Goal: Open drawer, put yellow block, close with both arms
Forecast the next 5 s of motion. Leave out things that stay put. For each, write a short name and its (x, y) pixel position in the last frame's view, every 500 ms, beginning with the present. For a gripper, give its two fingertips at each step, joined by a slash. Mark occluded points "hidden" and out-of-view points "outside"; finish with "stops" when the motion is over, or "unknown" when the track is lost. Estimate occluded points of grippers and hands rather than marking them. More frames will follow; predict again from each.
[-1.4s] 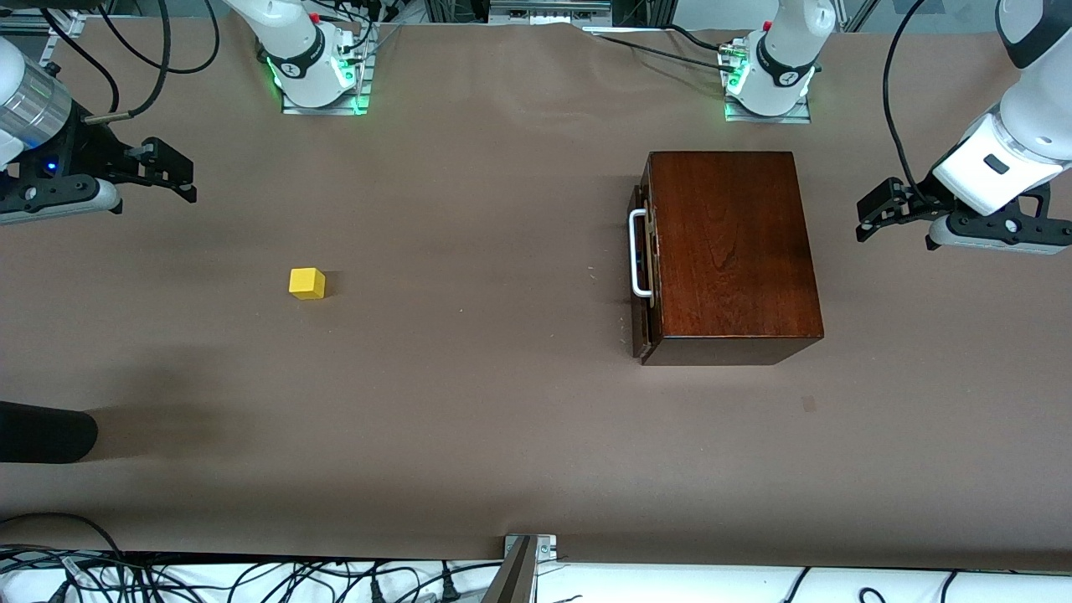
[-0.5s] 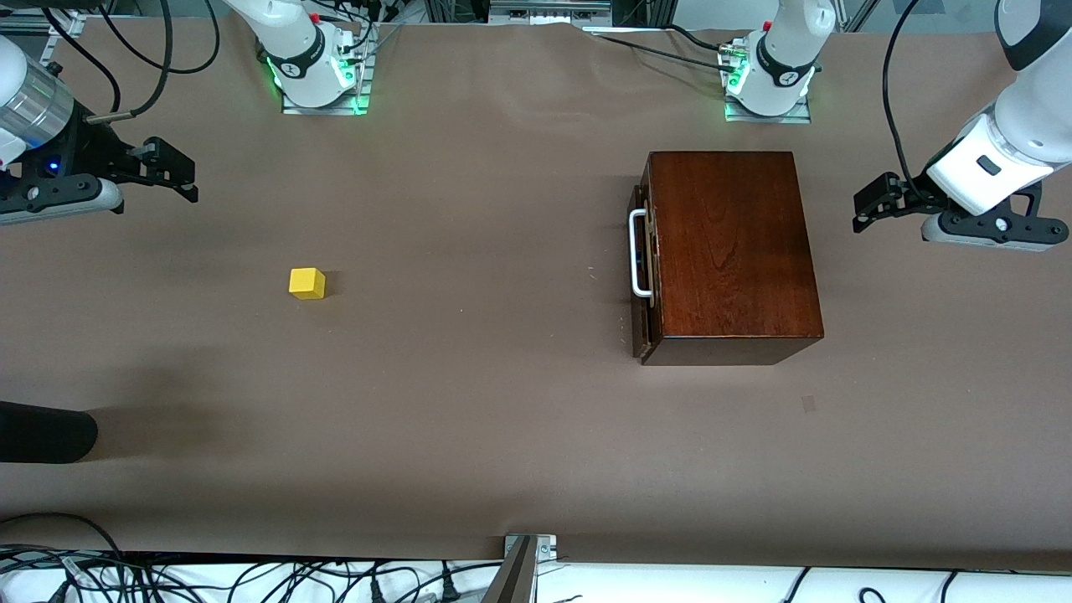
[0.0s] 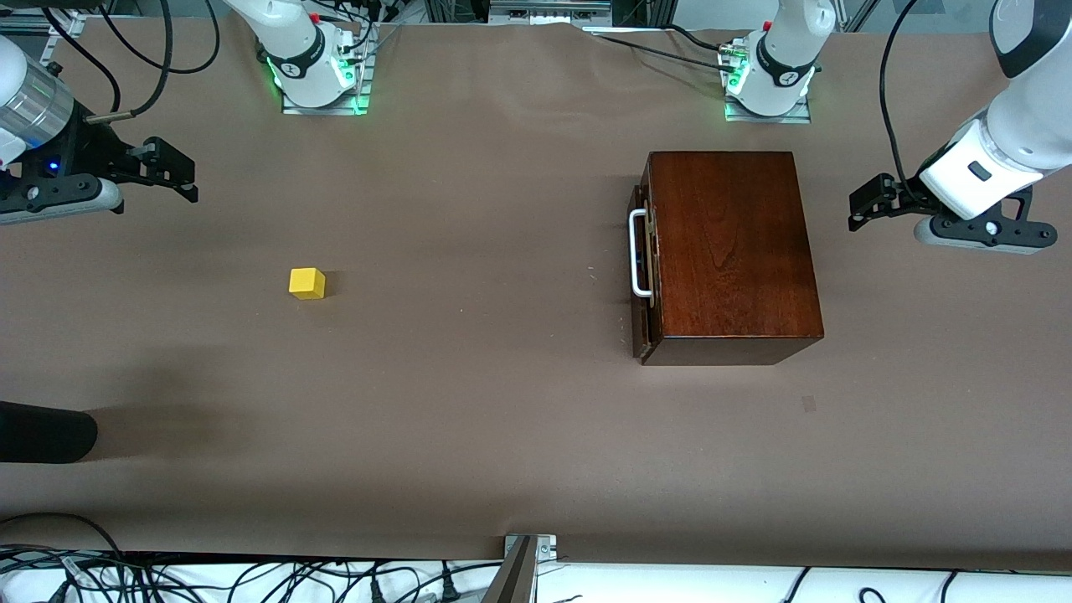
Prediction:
wooden drawer with white handle: (647, 256) (647, 256) (647, 256) (647, 256) (647, 256) (647, 256) (646, 256) (636, 256) (627, 256) stops
robot's left gripper: (856, 221)/(921, 229) (827, 209)/(889, 220) (738, 203)/(798, 215) (617, 204)/(674, 210) (588, 218)/(638, 217) (590, 232)/(637, 230) (593, 241)/(639, 239) (572, 237)/(617, 236) (538, 231)/(583, 230) (525, 233)/(572, 233) (548, 217)/(603, 221)
robot's right gripper: (125, 207)/(193, 197) (125, 207)/(193, 197) (125, 207)/(193, 197) (125, 207)/(193, 197) (125, 207)/(193, 197) (133, 214)/(199, 204) (158, 235)/(220, 225) (201, 254)/(256, 247) (237, 268)/(286, 262) (264, 284)/(309, 278) (283, 291)/(325, 285)

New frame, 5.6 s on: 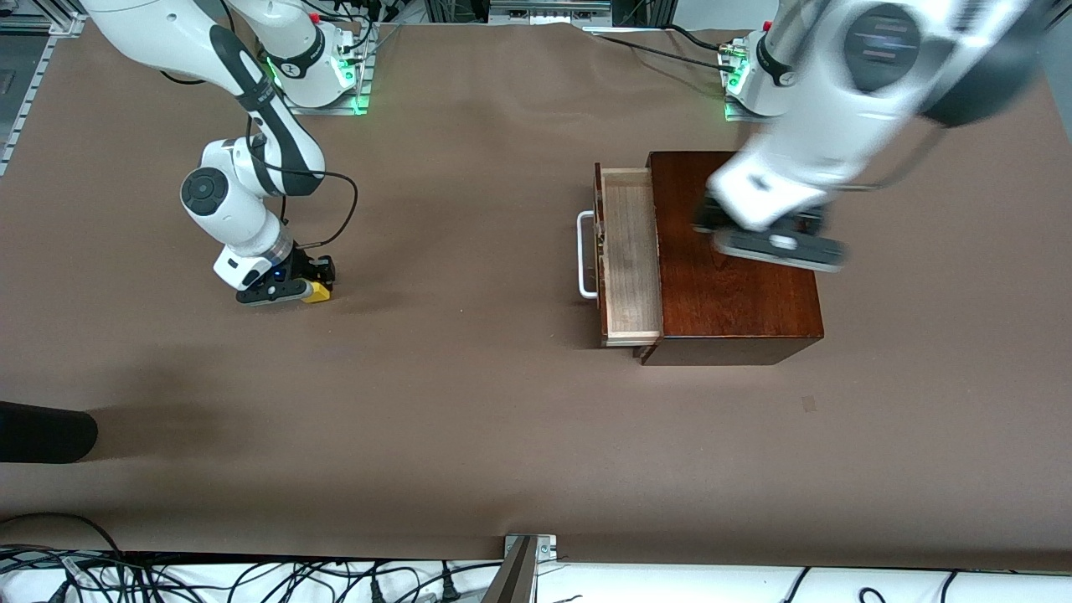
yellow block: (313, 286) (336, 305) (389, 305) hidden (569, 240) (584, 232) (612, 219) (632, 213) (628, 225) stops
robot's left gripper: (715, 234)/(779, 246) (845, 254)/(909, 269) (881, 235)/(944, 247) stops
robot's right gripper: (303, 292)/(327, 288) (323, 310)/(349, 302) (379, 310)/(406, 297) (451, 307)/(476, 289) (521, 280)/(543, 258) (593, 234)/(608, 209) (611, 227)/(620, 201) (628, 232)/(634, 208) (624, 242)/(628, 219) (619, 248)/(622, 226) (627, 246)/(635, 207)

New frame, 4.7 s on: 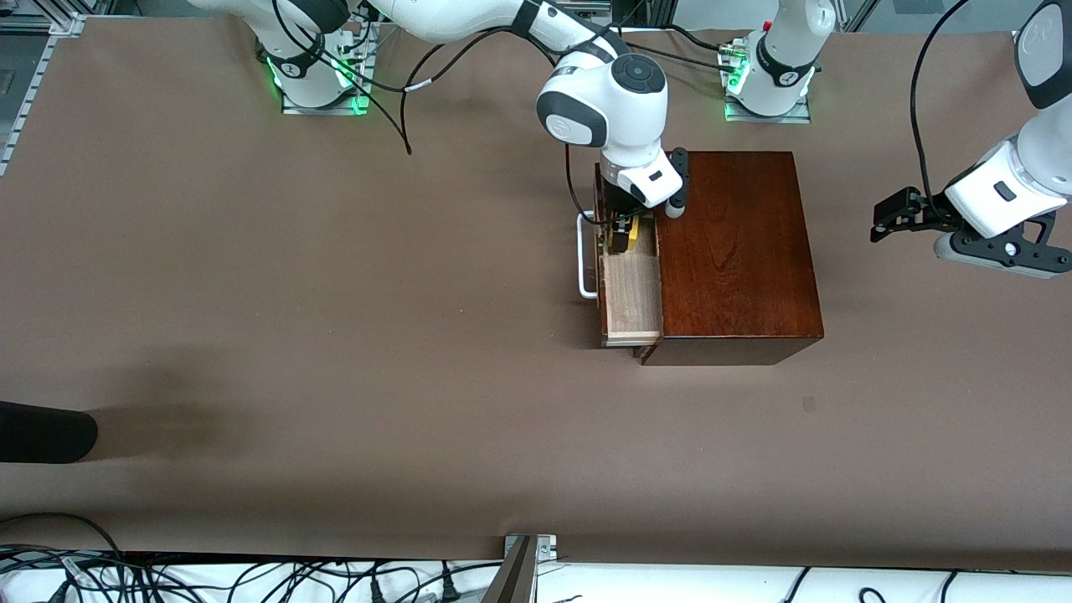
wooden drawer with white handle: (621, 256) (621, 256) (621, 256) (621, 256) (621, 256) (621, 256) (633, 256) (643, 256) stops
robot's left gripper: (879, 235)/(942, 249) (878, 235)/(942, 249) (835, 214)/(888, 245) (682, 156)/(715, 203) (597, 189)/(612, 239) (560, 220)/(558, 266) (583, 216)/(580, 261) (629, 220)/(629, 266) (638, 225)/(640, 274) (750, 239)/(789, 288) (844, 238)/(911, 261)
robot's right gripper: (620, 251)/(623, 222) (620, 242)/(635, 199) (400, 266)/(455, 218) (156, 234)/(227, 203) (127, 204)/(196, 181) stops

